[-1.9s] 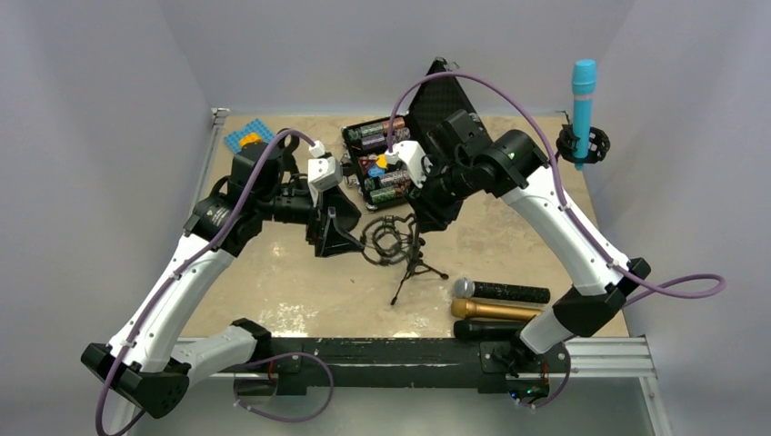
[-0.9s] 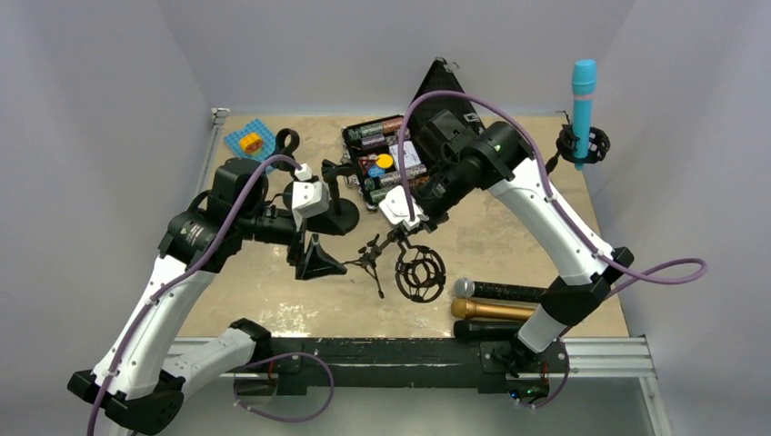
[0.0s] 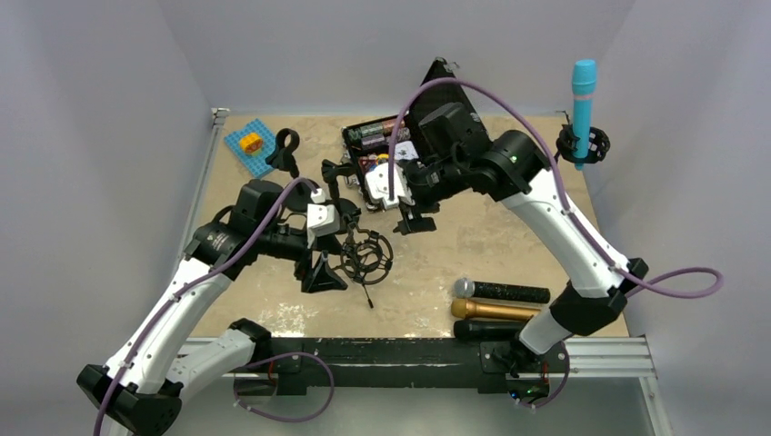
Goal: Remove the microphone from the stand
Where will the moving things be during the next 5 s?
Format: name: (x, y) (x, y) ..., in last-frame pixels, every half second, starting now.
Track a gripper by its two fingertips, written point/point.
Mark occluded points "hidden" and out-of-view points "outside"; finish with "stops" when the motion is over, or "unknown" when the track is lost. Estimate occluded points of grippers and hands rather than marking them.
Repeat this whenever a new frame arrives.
black tripod stand with shock mount: (360, 261) (360, 263) (362, 264) (367, 264) (380, 264) (399, 269) (395, 253) stops
robot's left gripper: (346, 254)/(347, 285) (344, 247)/(345, 285) (308, 242)/(323, 283) (304, 238)/(321, 278) (313, 238)/(328, 280) (356, 235)/(354, 274) (370, 241)/(363, 267) (368, 239)/(363, 257) (367, 247)/(365, 255) (368, 247)/(370, 253) (362, 233)/(369, 254)
robot's right gripper: (394, 230)/(382, 193) (368, 234)/(383, 204) (349, 228)/(378, 208) (339, 230)/(362, 214) (367, 238)/(374, 226) (409, 265)/(402, 249) (404, 248)/(397, 232) (405, 249)/(398, 234) (405, 249)/(397, 233) (406, 248)/(399, 233) (411, 253)/(404, 237)

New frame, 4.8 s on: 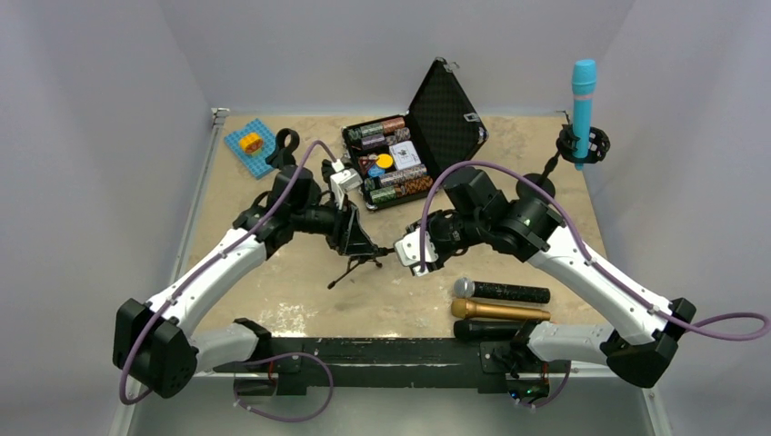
robot's left gripper: (369, 239)/(377, 250) (371, 234)/(368, 258) (378, 245)/(375, 254) (380, 243)/(379, 250) (377, 242)/(382, 255) (378, 244)/(372, 269) (379, 250)/(375, 263) (375, 239)/(376, 246) (376, 236)/(383, 246) (378, 240)/(373, 265) (381, 249)/(377, 259)

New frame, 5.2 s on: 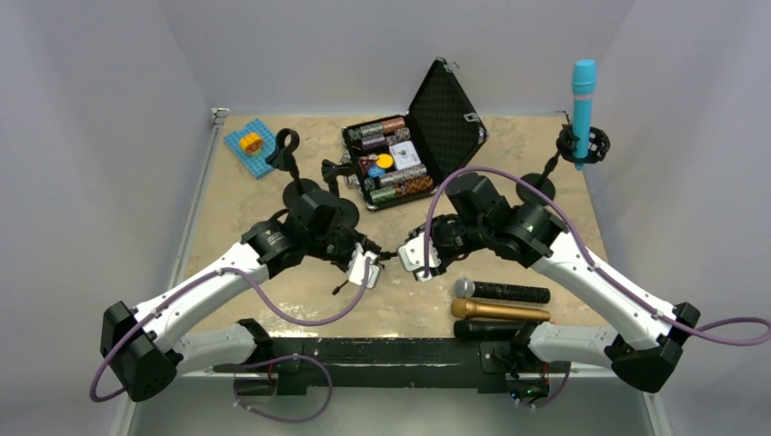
black tripod stand with shock mount: (401, 253) (402, 255) (411, 250) (433, 248) (435, 247) (425, 244) (417, 245) (417, 247) (417, 247) (401, 251) (368, 256)
robot's left gripper: (379, 249)/(376, 258) (365, 269)/(362, 286) (357, 267)/(355, 289) (359, 257)/(360, 279) (357, 261)/(359, 283) (356, 255)/(359, 279) (372, 212)/(376, 239) (405, 203)/(411, 237) (404, 218)/(411, 243) (400, 237)/(401, 251) (350, 243)/(353, 257)
robot's right gripper: (413, 256)/(406, 241) (413, 258)/(406, 242) (412, 254)/(406, 238) (428, 246)/(422, 229) (440, 246)/(434, 230) (416, 241)/(410, 202) (417, 183)/(435, 141) (451, 197)/(477, 165) (461, 200)/(489, 172) (458, 199)/(484, 172) (455, 197)/(481, 172)

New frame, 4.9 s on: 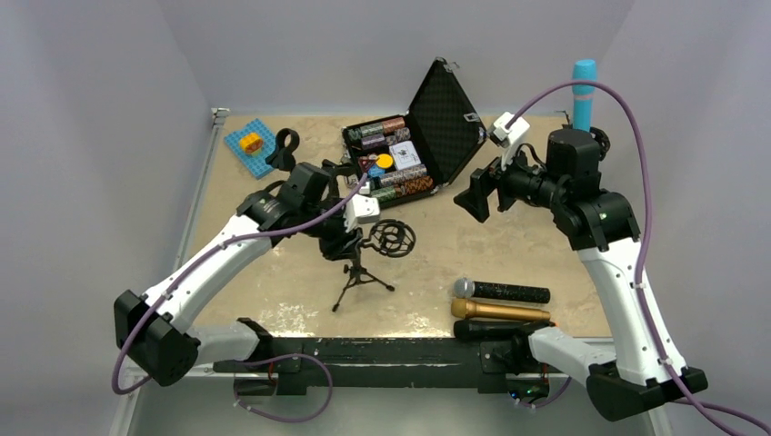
black tripod stand with shock mount: (373, 259) (324, 237) (315, 234) (309, 228) stops
blue microphone: (583, 114) (583, 114) (583, 114) (583, 114) (583, 114) (583, 114) (588, 113) (600, 93) (546, 116) (522, 210) (511, 260)
robot's left gripper: (357, 242)/(359, 256) (307, 225)/(314, 238) (293, 217)/(301, 229) (286, 211)/(293, 223) (271, 194)/(286, 217) (274, 184)/(292, 209) (284, 179)/(301, 203) (288, 173)/(305, 198) (293, 157)/(310, 182) (300, 160)/(316, 195) (302, 171)/(316, 202)
robot's right gripper: (456, 198)/(482, 172) (453, 190)/(479, 165) (459, 176)/(489, 152) (525, 113)/(570, 107) (564, 103)/(611, 102) (568, 104)/(611, 99) (576, 105)/(592, 102) (588, 83)/(606, 80) (525, 113)/(538, 99) (487, 252)/(488, 239) (499, 272)/(497, 261)

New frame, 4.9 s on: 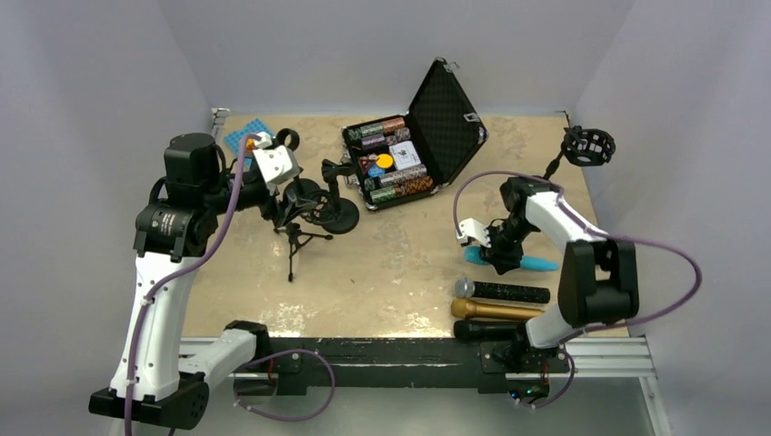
blue microphone: (511, 259) (515, 264) (515, 270) (514, 274) stops
black round-base stand with shock mount: (565, 166) (565, 166) (565, 166) (565, 166) (565, 166) (563, 167) (559, 171) (540, 205) (532, 189) (535, 189) (539, 185)
robot's left gripper: (303, 170)/(316, 201) (302, 175)/(316, 207) (301, 184)/(315, 217) (304, 178)/(318, 213) (303, 187)/(318, 223) (304, 191)/(319, 226) (306, 190)/(321, 225) (314, 189)/(326, 223) (316, 194)/(327, 228) stops
robot's right gripper: (499, 272)/(497, 261) (503, 273)/(501, 258) (501, 263)/(499, 238) (511, 158)/(542, 131) (550, 119)/(581, 117) (564, 141)/(575, 141) (558, 150)/(567, 150) (491, 175)/(491, 175) (492, 165)/(500, 161) (527, 151)/(566, 145) (541, 150)/(573, 150)

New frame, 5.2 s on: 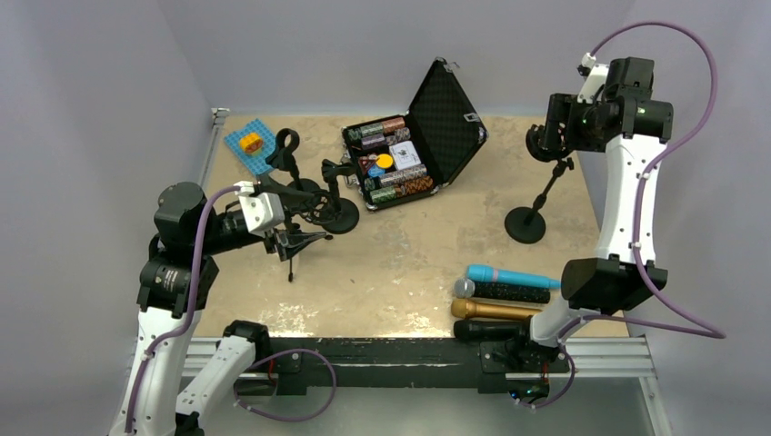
black round-base stand with shock mount: (541, 183) (541, 183) (539, 184) (516, 189) (450, 211) (419, 258) (420, 271) (424, 279) (423, 279) stops
robot's left gripper: (314, 196)/(326, 231) (315, 196)/(326, 231) (315, 198)/(326, 232) (315, 198)/(326, 233) (323, 210)/(329, 246) (361, 255)/(352, 291) (406, 248)/(398, 275) (410, 258)/(404, 275) (412, 267)/(410, 272) (404, 249)/(406, 269) (422, 247)/(415, 267)
robot's right gripper: (541, 144)/(577, 146) (561, 125)/(597, 132) (560, 139)/(585, 144) (549, 148)/(557, 149) (461, 176)/(464, 169) (430, 245)/(428, 233) (441, 280)/(438, 273) (443, 287)/(440, 280) (444, 286)/(441, 280) (439, 270)/(437, 261) (442, 278)/(439, 271)

